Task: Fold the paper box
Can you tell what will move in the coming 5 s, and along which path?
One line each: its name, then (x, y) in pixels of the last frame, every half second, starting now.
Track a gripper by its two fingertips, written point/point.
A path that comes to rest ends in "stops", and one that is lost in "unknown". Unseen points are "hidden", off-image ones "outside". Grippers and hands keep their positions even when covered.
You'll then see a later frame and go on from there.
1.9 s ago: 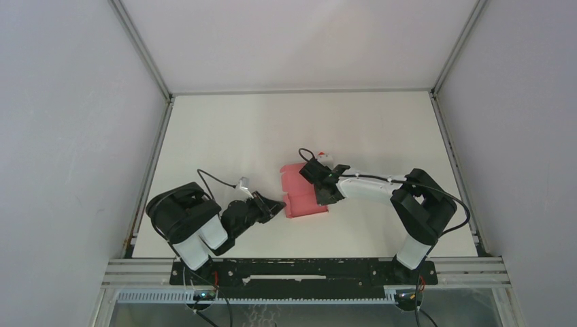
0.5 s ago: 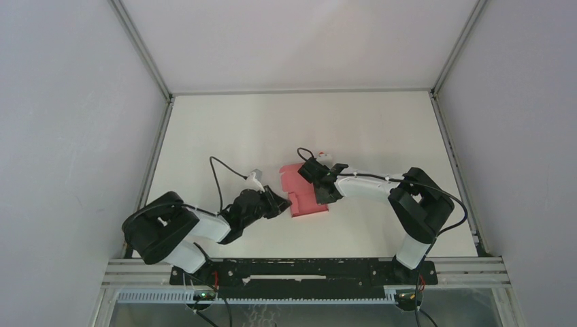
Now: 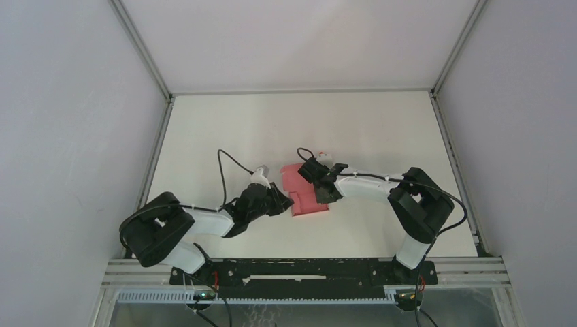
pink paper box: (306, 187) (306, 187) (307, 187) (306, 187) (305, 188) (303, 187) (300, 187) (290, 189) stops
robot's left gripper: (291, 202)/(293, 201) (292, 201)/(295, 201) (292, 201)/(295, 201) (292, 202)/(295, 202) (288, 206)/(292, 206) (286, 205)/(288, 205) (280, 202)/(281, 202) (270, 202)/(270, 202) (263, 202)/(266, 202) (264, 202)/(267, 202) (268, 201)/(271, 201)

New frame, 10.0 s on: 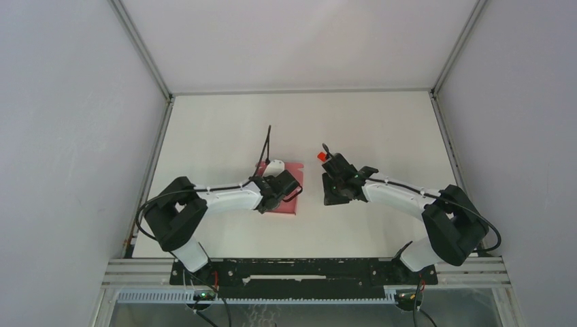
pink paper box: (279, 187) (278, 186) (278, 186) (280, 185) (280, 185) (280, 185) (281, 186) (282, 187) (282, 190) (288, 187) (295, 185)
robot's left gripper: (260, 197)/(261, 198) (260, 197)/(260, 197) (259, 197)/(260, 197) (262, 195)/(267, 196) (253, 195)/(259, 195) (245, 198)/(251, 197) stops
robot's right gripper: (327, 202)/(333, 201) (328, 203)/(334, 202) (329, 203)/(335, 202) (328, 203)/(335, 203) (316, 197)/(323, 195) (302, 197)/(309, 194) (299, 198)/(306, 196) (302, 199)/(306, 197) (304, 199)/(305, 199) (311, 196)/(311, 196) (320, 193)/(320, 193)

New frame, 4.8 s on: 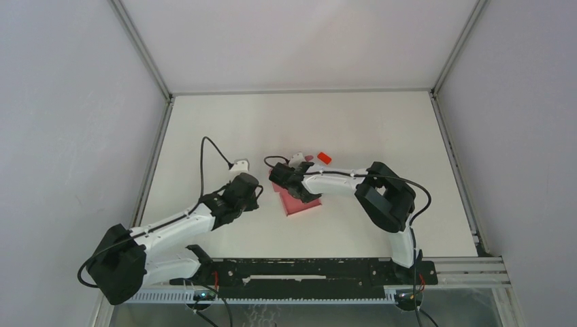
small red block: (324, 157) (324, 157) (324, 157) (324, 157) (324, 157) (324, 157) (325, 158) (327, 158) (330, 165) (322, 178) (308, 194)
robot's left gripper: (248, 199)/(254, 198) (249, 199)/(255, 199) (249, 200)/(255, 199) (249, 201)/(255, 201) (248, 202)/(254, 202) (244, 197)/(259, 196) (238, 194)/(256, 192) stops
robot's right gripper: (318, 194)/(318, 194) (321, 192)/(321, 192) (320, 193)/(320, 193) (311, 199)/(317, 197) (315, 178)/(327, 176) (321, 154)/(334, 154) (318, 153)/(329, 150) (320, 156)/(329, 154) (324, 159)/(328, 158) (321, 175)/(326, 173) (302, 191)/(307, 189)

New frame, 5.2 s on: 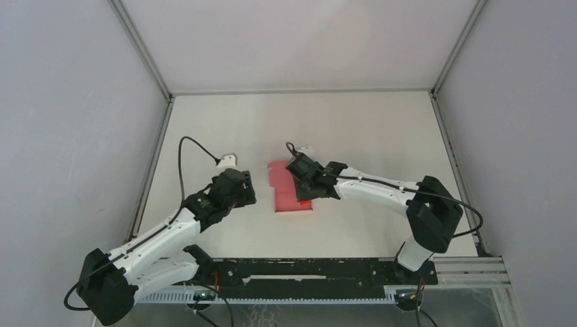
small red block: (304, 199) (292, 198) (289, 198) (289, 198) (289, 198) (289, 198) (289, 198) (289, 198) (289, 198) stops
robot's left gripper: (235, 195)/(253, 192) (237, 197)/(254, 195) (238, 196)/(255, 193) (235, 188)/(255, 186) (241, 176)/(263, 176) (242, 168)/(263, 171) (256, 164)/(275, 170) (258, 165)/(275, 171) (258, 168)/(273, 173) stops
robot's right gripper: (300, 196)/(305, 195) (288, 195)/(295, 194) (291, 195)/(302, 192) (307, 173)/(328, 167) (317, 168)/(328, 162) (318, 171)/(326, 164) (312, 170)/(318, 162) (312, 169)/(316, 164) (309, 166)/(312, 162) (309, 169)/(311, 167) (309, 171)/(310, 170)

